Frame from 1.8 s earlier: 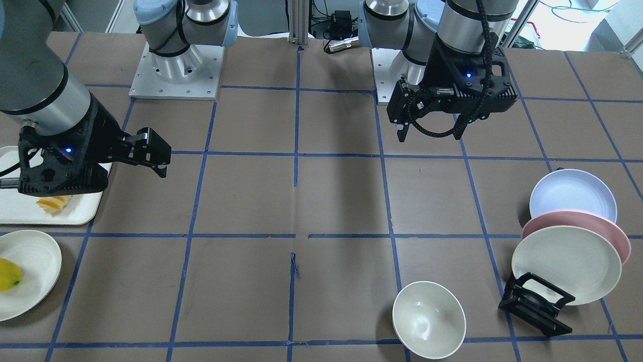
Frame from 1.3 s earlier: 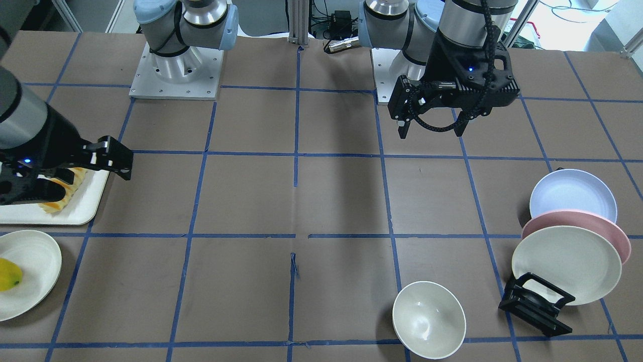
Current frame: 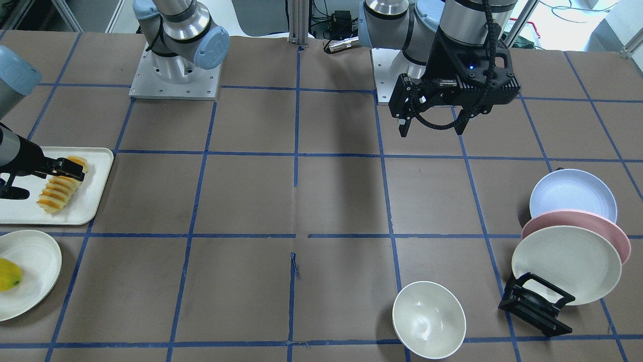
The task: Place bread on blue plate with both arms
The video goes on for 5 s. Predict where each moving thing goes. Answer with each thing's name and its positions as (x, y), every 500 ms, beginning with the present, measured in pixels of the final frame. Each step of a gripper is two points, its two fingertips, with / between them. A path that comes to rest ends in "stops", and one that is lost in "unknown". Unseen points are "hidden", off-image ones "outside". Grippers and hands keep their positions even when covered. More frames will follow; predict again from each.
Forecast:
ridged yellow bread: (62, 185) (62, 185) (62, 185) (62, 185) (62, 185) (62, 184) (60, 181) (56, 178) (53, 175) (52, 172) (73, 171)
blue plate: (573, 199) (573, 199) (573, 199) (573, 199) (573, 199) (573, 199) (573, 199) (575, 197) (577, 195) (582, 191) (607, 164)
robot's left gripper: (455, 133)/(405, 134) (514, 140)/(463, 144) (606, 128)/(559, 140) outside/(619, 148) (635, 151)/(612, 172) (620, 163)/(599, 182) (615, 170)/(594, 188) (608, 175)/(593, 188) (600, 182)/(600, 182) (610, 175)/(610, 175) (641, 150)/(641, 150)
robot's right gripper: (83, 177)/(49, 174) (81, 187)/(47, 185) (77, 189)/(44, 186) (76, 189)/(46, 187) (72, 190)/(55, 189) (68, 191)/(61, 191) (63, 186)/(59, 186) (55, 183)/(51, 183) (39, 181)/(34, 181) (59, 179)/(53, 179) (84, 179)/(78, 179)

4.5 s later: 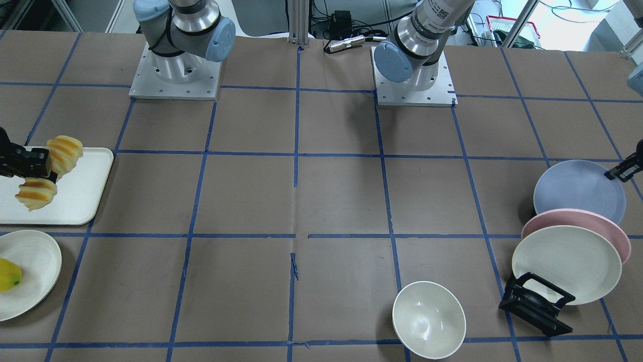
ridged yellow bread: (50, 172) (71, 171) (87, 170) (90, 169) (93, 168) (99, 168) (121, 171) (165, 178) (210, 191) (255, 206) (287, 218)
blue plate: (580, 193) (605, 167) (614, 146) (569, 148) (449, 184) (372, 212) (321, 230) (303, 233) stops
robot's left gripper: (609, 176)/(609, 176) (637, 155)/(637, 155) outside (632, 122)/(632, 122) (496, 174)/(496, 174) (398, 219)/(398, 219) (355, 233)/(355, 233) (339, 236)/(339, 236) (362, 241)/(340, 237) (403, 206)/(360, 199) (416, 165)/(371, 159)
robot's right gripper: (56, 180)/(50, 180) (82, 179)/(77, 179) (91, 177)/(86, 177) (94, 176)/(88, 175) (97, 175)/(92, 175) (103, 175)/(97, 175) (115, 175)/(109, 175) (160, 184)/(155, 184) (219, 206)/(214, 206) (272, 220)/(267, 220) (297, 223)/(292, 222)

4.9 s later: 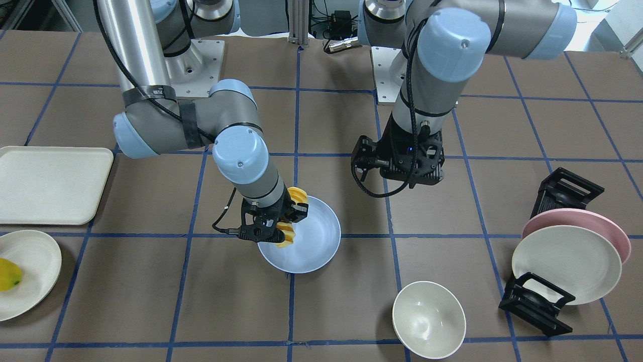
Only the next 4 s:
ridged yellow bread: (288, 216) (285, 223) (282, 228) stops
robot's left gripper: (412, 173)/(367, 167) (423, 154)/(378, 149) (431, 155)/(385, 150) stops
robot's right gripper: (294, 221)/(290, 221) (307, 228)/(284, 225) (299, 220)/(263, 217) (251, 211)/(210, 210) (195, 154)/(146, 154) (181, 143)/(128, 144) stops

